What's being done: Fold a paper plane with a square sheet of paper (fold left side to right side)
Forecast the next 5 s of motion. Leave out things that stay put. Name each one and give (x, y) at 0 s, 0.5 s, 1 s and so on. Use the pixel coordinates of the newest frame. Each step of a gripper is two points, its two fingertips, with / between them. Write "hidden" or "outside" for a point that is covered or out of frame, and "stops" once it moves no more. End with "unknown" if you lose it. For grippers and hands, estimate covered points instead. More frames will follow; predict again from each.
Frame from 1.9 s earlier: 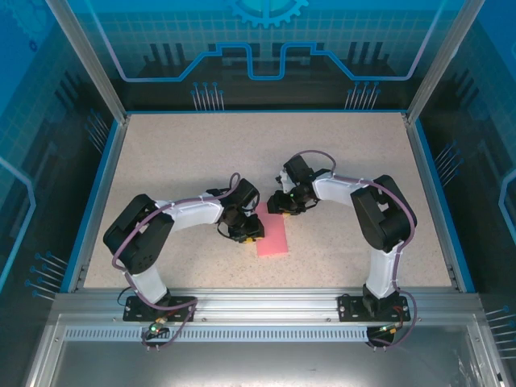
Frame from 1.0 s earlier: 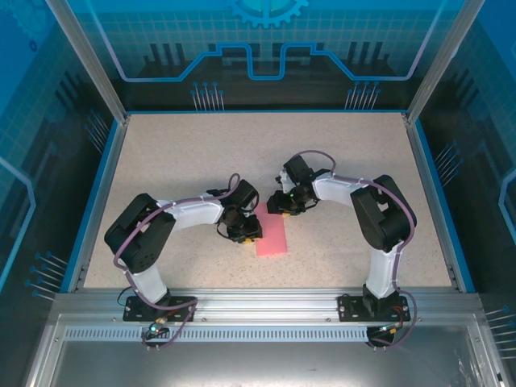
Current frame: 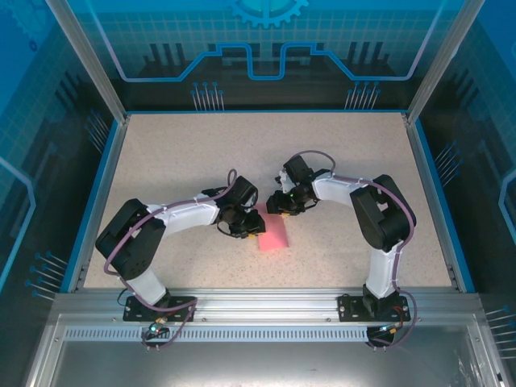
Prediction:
robot's left gripper: (257, 234)/(262, 233) (257, 237)/(257, 237) (257, 238)/(257, 238) (259, 239)/(260, 238) (260, 238)/(260, 238) (256, 237)/(259, 236) (251, 221)/(254, 219) (263, 218)/(265, 217) (265, 223)/(265, 222) stops
robot's right gripper: (269, 213)/(278, 214) (267, 212)/(277, 213) (277, 210)/(293, 206) (273, 265)/(286, 244) (264, 262)/(273, 244) (266, 253)/(266, 253) (261, 255)/(261, 255) (262, 252)/(262, 252) (272, 240)/(272, 240) (281, 238)/(281, 238) (283, 237)/(283, 237)

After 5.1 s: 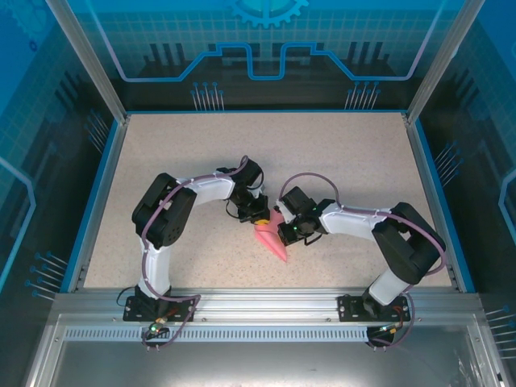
robot's left gripper: (267, 223)/(267, 223) (265, 224)/(268, 223) (258, 207)/(261, 206) (271, 234)/(273, 234) (270, 243)/(271, 242) stops
robot's right gripper: (283, 237)/(283, 237) (282, 237)/(282, 237) (282, 237)/(282, 237) (282, 237)/(282, 237) (282, 237)/(282, 237) (282, 237)/(282, 237) (279, 234)/(284, 233) (277, 256)/(281, 256) (277, 259)/(282, 258) (280, 261)/(283, 260) (289, 266)/(290, 266)

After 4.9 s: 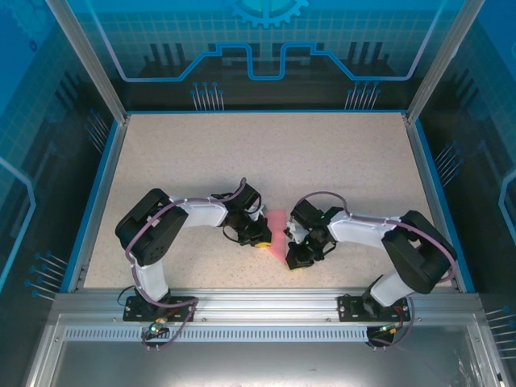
robot's left gripper: (268, 245)/(269, 245) (268, 245)/(269, 244) (268, 239)/(269, 239) (274, 249)/(274, 249) (273, 251)/(274, 251) (272, 251)/(272, 251) (262, 242)/(262, 242) (248, 232)/(248, 232) (267, 239)/(268, 239) (269, 243)/(270, 243) (269, 243)/(270, 243)
robot's right gripper: (290, 269)/(291, 269) (281, 259)/(281, 259) (281, 259)/(281, 259) (281, 260)/(281, 260) (281, 260)/(281, 260) (282, 260)/(282, 260) (282, 260)/(282, 260) (282, 259)/(282, 259) (282, 259)/(282, 259) (284, 260)/(284, 260) (294, 269)/(294, 269)

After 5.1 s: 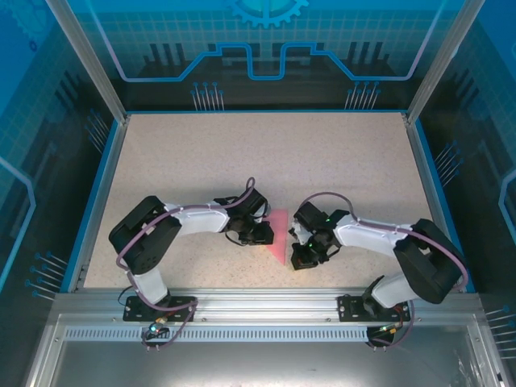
robot's left gripper: (267, 243)/(270, 243) (250, 230)/(260, 227) (257, 241)/(268, 236) (267, 237)/(272, 235) (276, 227)/(276, 227) (278, 226)/(278, 226) (276, 228)/(276, 228) (271, 231)/(276, 228) (249, 227)/(261, 219) (253, 235)/(261, 230) (263, 237)/(271, 232)
robot's right gripper: (296, 268)/(296, 268) (282, 241)/(292, 239) (284, 240)/(292, 238) (288, 236)/(296, 233) (284, 252)/(293, 247) (282, 250)/(290, 246) (280, 248)/(287, 244) (283, 249)/(284, 248) (284, 251)/(284, 251) stops

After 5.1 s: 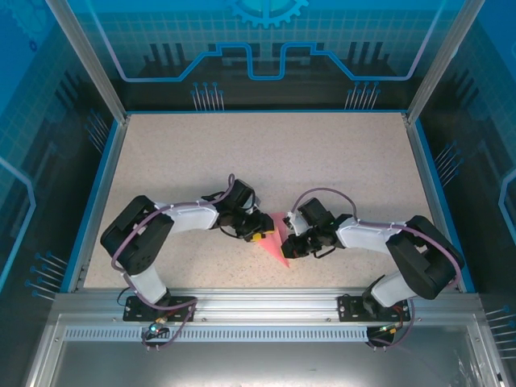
robot's left gripper: (264, 237)/(273, 232) (268, 238)/(277, 233) (268, 237)/(278, 233) (268, 237)/(278, 233) (268, 237)/(278, 233) (268, 237)/(278, 233) (268, 237)/(278, 233) (267, 238)/(277, 233) (273, 228)/(279, 226) (277, 232)/(282, 230) (275, 234)/(279, 232)
robot's right gripper: (282, 254)/(283, 254) (283, 254)/(283, 254) (283, 243)/(288, 243) (281, 240)/(285, 241) (283, 241)/(283, 241) stops

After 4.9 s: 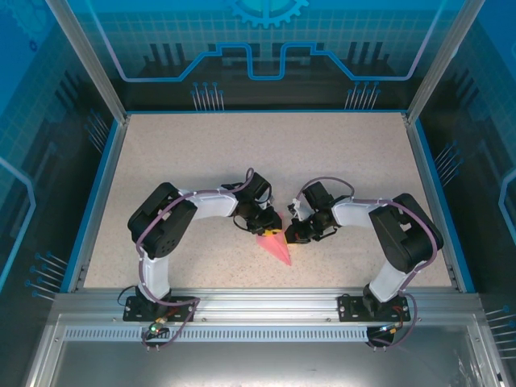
robot's right gripper: (286, 242)/(286, 242) (286, 238)/(289, 238) (281, 244)/(283, 244) (281, 254)/(283, 255) (281, 256)/(284, 257) (283, 259)/(285, 259) (288, 265)/(290, 265) (295, 269)/(296, 269) (285, 254)/(285, 254) stops

